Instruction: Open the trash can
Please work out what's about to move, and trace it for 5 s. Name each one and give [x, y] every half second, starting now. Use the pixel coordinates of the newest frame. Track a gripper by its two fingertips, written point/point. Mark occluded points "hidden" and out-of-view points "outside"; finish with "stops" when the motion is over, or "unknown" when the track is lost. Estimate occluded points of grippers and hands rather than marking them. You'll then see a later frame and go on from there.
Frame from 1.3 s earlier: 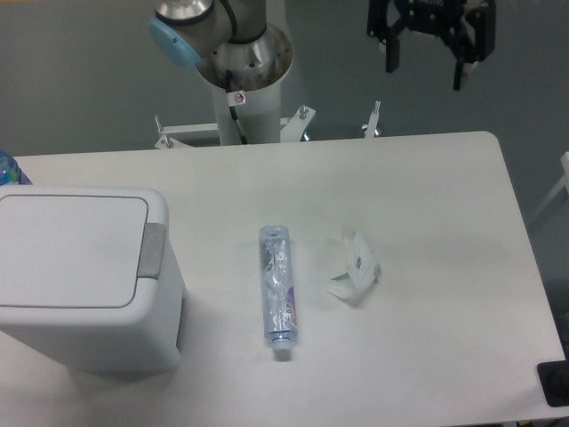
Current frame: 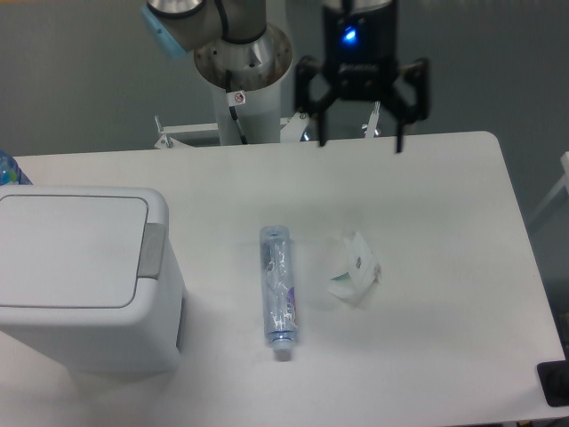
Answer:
white trash can lid: [68, 251] [68, 251] [68, 251] [68, 251] [68, 251] [68, 251] [68, 251] [61, 248] [40, 240] [19, 232] [5, 227]
gripper: [398, 151]/[326, 147] [305, 199]/[233, 194] [252, 234]/[180, 234] [225, 246]/[153, 247] [223, 248]/[153, 249] [225, 250]/[155, 251] stops

